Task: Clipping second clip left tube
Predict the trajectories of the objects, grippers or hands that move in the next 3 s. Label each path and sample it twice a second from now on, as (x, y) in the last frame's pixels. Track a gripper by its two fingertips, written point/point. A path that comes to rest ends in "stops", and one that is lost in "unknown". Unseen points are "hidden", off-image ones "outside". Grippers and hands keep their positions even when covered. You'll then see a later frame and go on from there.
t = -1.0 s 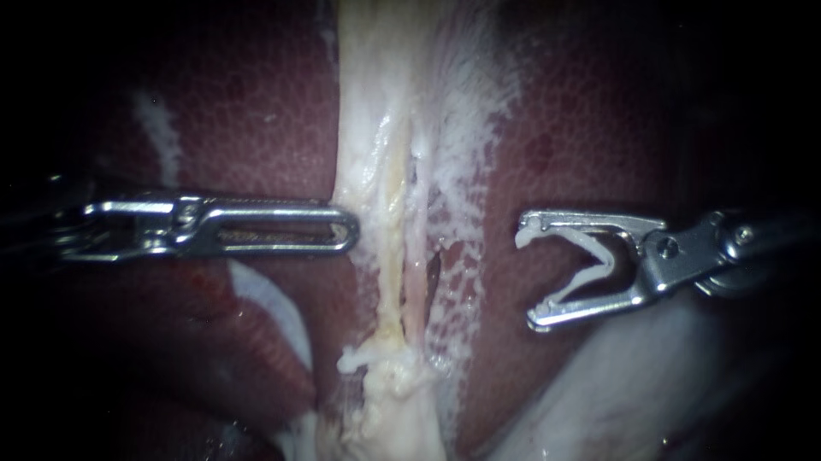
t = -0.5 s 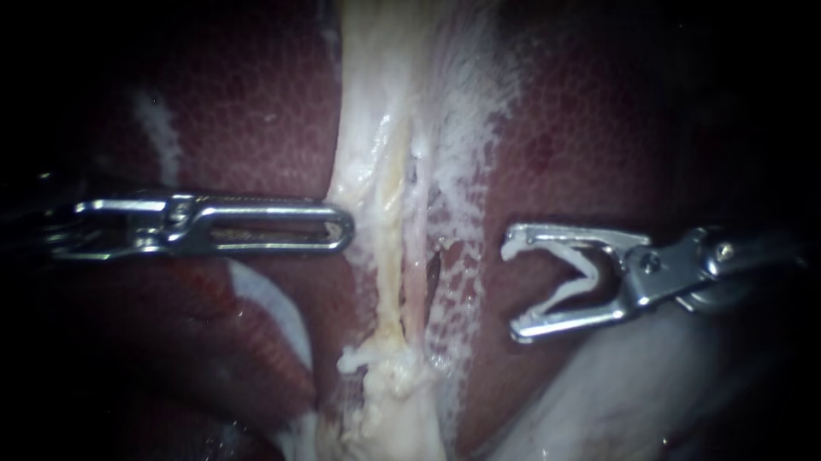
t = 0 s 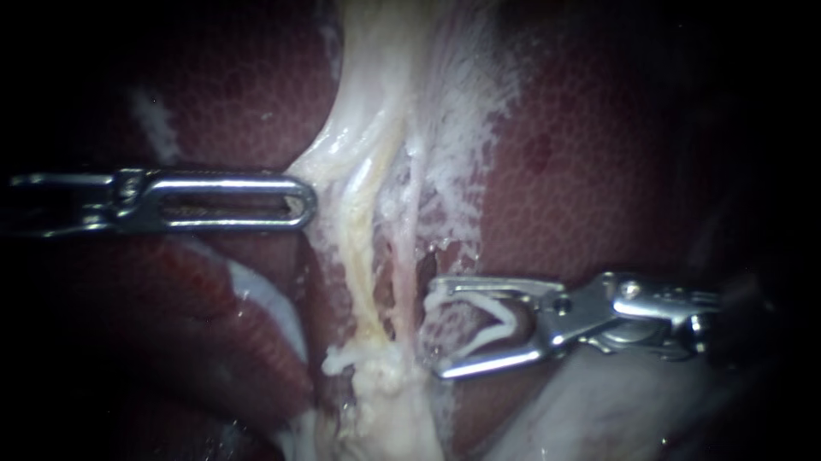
white surgical clip: (470, 324) (421, 337) (382, 346) (350, 359) (350, 355) (345, 348) (348, 343)
left gripper: (316, 201)/(310, 206) (314, 214)/(309, 219) (317, 216)/(312, 222) (321, 220)/(316, 224) stops
right gripper: (430, 283)/(436, 371) (380, 298)/(386, 382) (344, 316)/(348, 397) (309, 329)/(316, 403) (308, 328)/(314, 400) (301, 339)/(307, 371) (306, 340)/(309, 358)

